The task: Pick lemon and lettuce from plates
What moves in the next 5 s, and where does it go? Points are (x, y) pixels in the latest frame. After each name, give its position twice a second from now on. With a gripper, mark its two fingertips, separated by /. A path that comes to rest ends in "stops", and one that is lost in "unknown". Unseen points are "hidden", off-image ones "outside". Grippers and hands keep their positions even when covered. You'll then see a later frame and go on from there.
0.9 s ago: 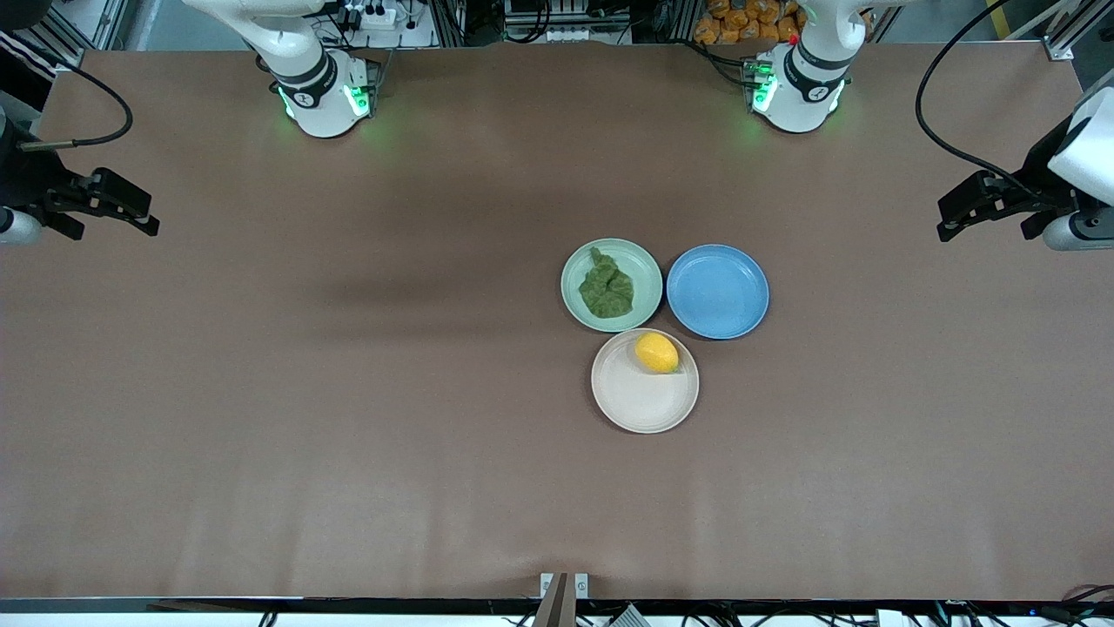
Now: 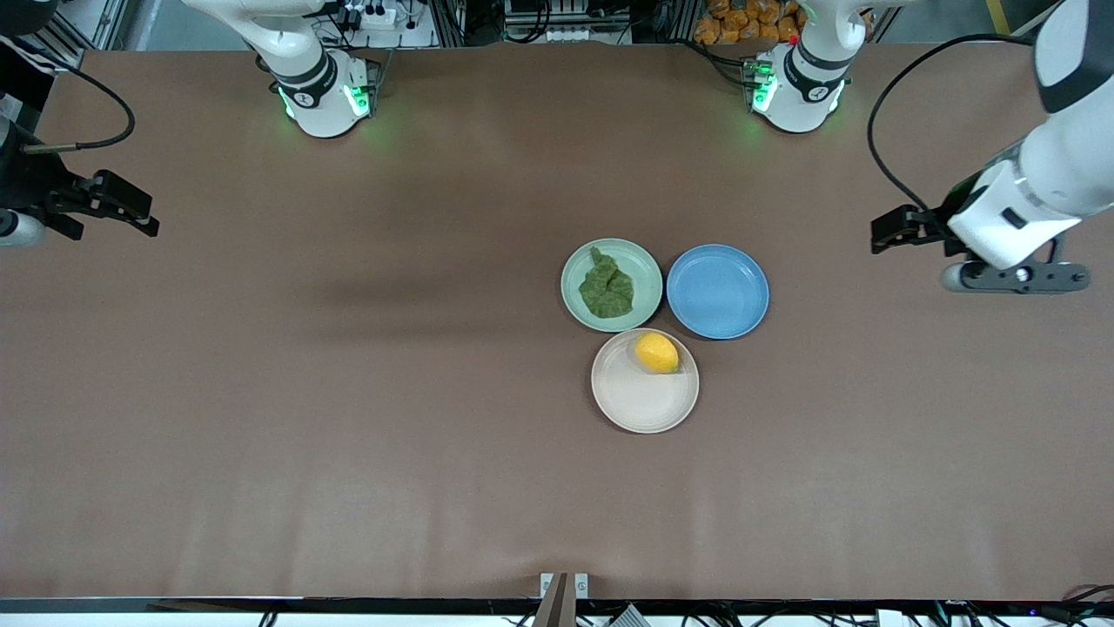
yellow lemon: (656, 354) (656, 354) (656, 354) (656, 354) (656, 354) (656, 354) (655, 355) (679, 369) (707, 381) (758, 368) (797, 357)
green lettuce leaf: (606, 286) (606, 286) (606, 286) (606, 286) (606, 286) (606, 286) (605, 286) (602, 289) (594, 288) (520, 286) (331, 320)
robot's left gripper: (876, 247)/(943, 249) (820, 292)/(880, 291) (730, 387)/(780, 376) (678, 386)/(719, 358) (656, 378)/(688, 343) (645, 375)/(676, 341) (632, 367)/(659, 341) (640, 372)/(662, 350) (692, 397)/(712, 371) (743, 380)/(766, 356) (783, 362)/(808, 343)
robot's right gripper: (84, 233)/(154, 230) (105, 242)/(173, 237) (183, 251)/(249, 247) (373, 279)/(430, 285) (506, 276)/(553, 291) (570, 262)/(611, 278) (580, 269)/(610, 280) (582, 282)/(605, 290) (588, 289)/(589, 289) (522, 275)/(523, 275) (304, 328)/(305, 328)

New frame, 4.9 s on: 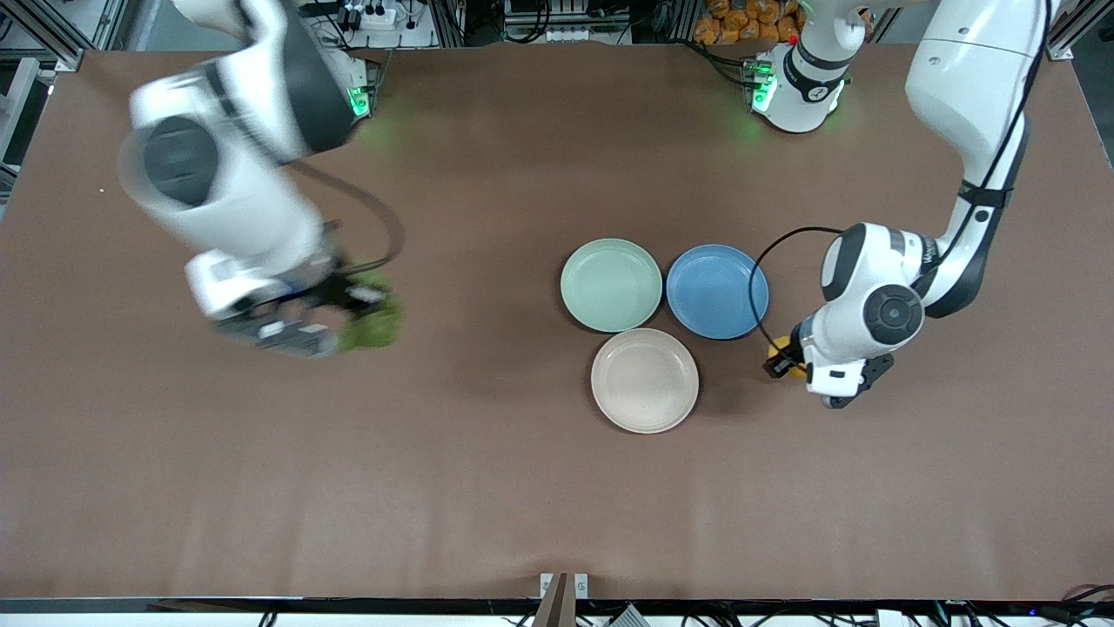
yellow lemon: (787, 357) (838, 357) (848, 359) stops
green lettuce leaf: (366, 313) (190, 348) (190, 396) (230, 420) (258, 424) (284, 428) stops
robot's left gripper: (773, 364)/(797, 343) (821, 361)/(849, 346) (837, 364)/(879, 347) (830, 376)/(874, 360) (852, 367)/(899, 350) (906, 317)/(961, 298) (920, 272)/(982, 258) (953, 214)/(1028, 208) (939, 207)/(1013, 204) stops
robot's right gripper: (355, 312)/(357, 312) (157, 357)/(159, 357) (177, 404)/(178, 404) (214, 423)/(215, 424) (238, 423)/(240, 424) (265, 423)/(274, 426) (165, 413)/(211, 422) (95, 369)/(157, 379) (43, 292)/(120, 291) (49, 264)/(128, 261) (38, 229)/(116, 225)

